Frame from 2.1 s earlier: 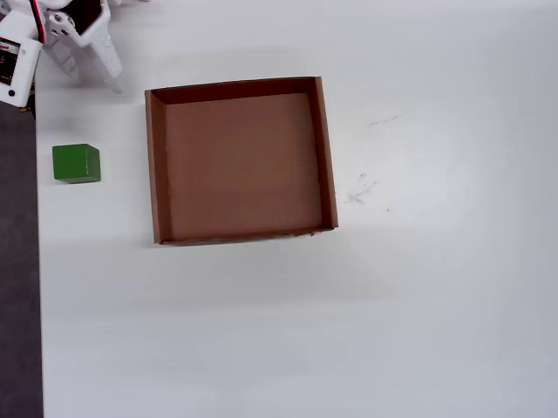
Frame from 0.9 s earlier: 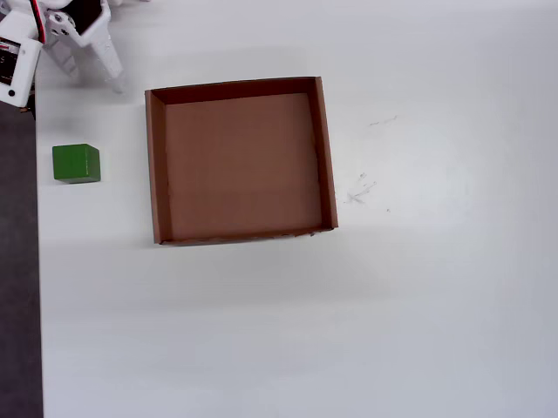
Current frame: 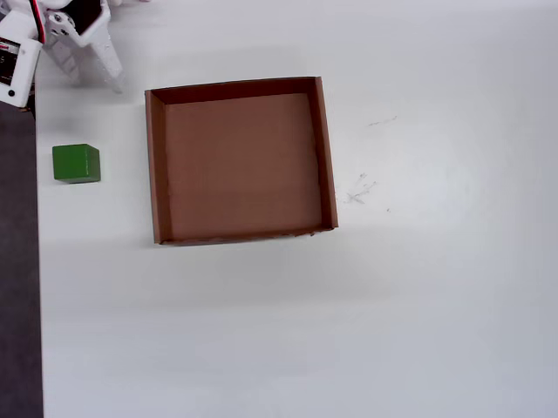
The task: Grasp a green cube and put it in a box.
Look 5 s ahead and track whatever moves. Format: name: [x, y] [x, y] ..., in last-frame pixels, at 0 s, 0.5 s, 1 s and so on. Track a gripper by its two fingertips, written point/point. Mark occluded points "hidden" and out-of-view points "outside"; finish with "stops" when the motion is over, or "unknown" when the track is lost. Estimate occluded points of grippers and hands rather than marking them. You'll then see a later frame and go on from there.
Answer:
green cube: [77, 163] [77, 163] [77, 163] [77, 163] [77, 163] [77, 163] [77, 163] [74, 163] [72, 164] [68, 163] [64, 162]
white gripper: [120, 90]/[77, 80] [121, 90]/[78, 80] [122, 91]/[77, 80] [111, 92]/[62, 80] [100, 106]/[46, 94] [96, 133]/[42, 126] [92, 159]/[38, 158] [90, 171]/[38, 168] [87, 179]/[37, 174] [82, 170]/[32, 166] [80, 162]/[28, 160]

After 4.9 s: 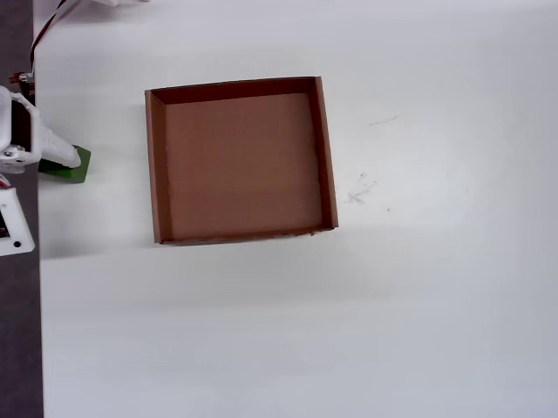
green cube: [65, 162] [60, 162] [60, 162] [57, 162] [53, 161] [49, 161] [45, 161] [44, 160] [47, 159] hidden hidden
white gripper: [78, 163]/[29, 160] [84, 159]/[26, 159] [82, 163]/[24, 161] [78, 166]/[24, 163] [74, 168]/[24, 164] [70, 165]/[24, 162] [68, 161]/[24, 161] [69, 157]/[27, 162] [70, 155]/[29, 161] [97, 139]/[61, 150] [132, 120]/[100, 137]

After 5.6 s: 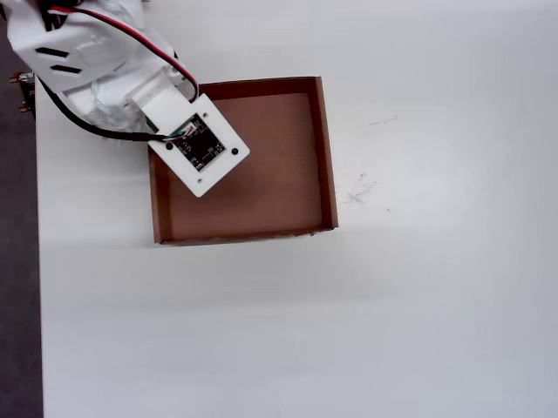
white gripper: [173, 98]/[146, 121] [193, 110]/[166, 135] [209, 120]/[182, 145] [214, 117]/[187, 143] [215, 115]/[182, 144] [196, 109]/[152, 136] [128, 82]/[91, 82] [123, 93]/[82, 81] stops

